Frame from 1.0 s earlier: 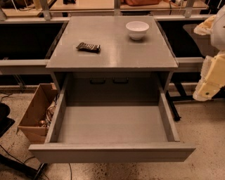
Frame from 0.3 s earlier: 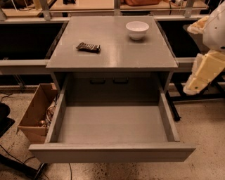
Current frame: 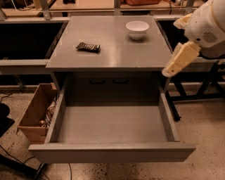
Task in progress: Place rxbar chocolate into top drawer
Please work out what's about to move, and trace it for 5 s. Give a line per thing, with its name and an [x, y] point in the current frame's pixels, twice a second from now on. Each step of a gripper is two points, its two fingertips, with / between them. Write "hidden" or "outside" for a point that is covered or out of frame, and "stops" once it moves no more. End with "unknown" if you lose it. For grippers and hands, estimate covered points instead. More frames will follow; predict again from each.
robot gripper: [166, 74]/[175, 24] [140, 53]/[155, 16] [126, 45]/[143, 15] [118, 45]/[135, 16] [106, 45]/[122, 21] [95, 50]/[111, 30] [86, 55]/[102, 36] [82, 56]/[97, 37] [80, 55]/[95, 39] stops

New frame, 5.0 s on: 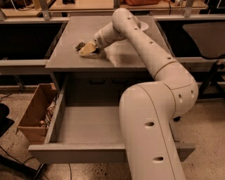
black rxbar chocolate bar: [88, 48] [90, 46] [94, 39] [106, 47] [117, 56] [126, 91] [130, 112] [130, 109] [130, 108] [128, 111] [126, 114]
robot gripper: [80, 54]/[94, 39] [85, 48]/[90, 40] [90, 40]/[94, 34] [101, 50]/[105, 43] [112, 59]/[116, 51] [121, 93]/[125, 84] [126, 114]/[130, 105] [125, 110]/[129, 102] [126, 109]/[130, 102] [126, 113]/[135, 98] [127, 117]/[140, 94]

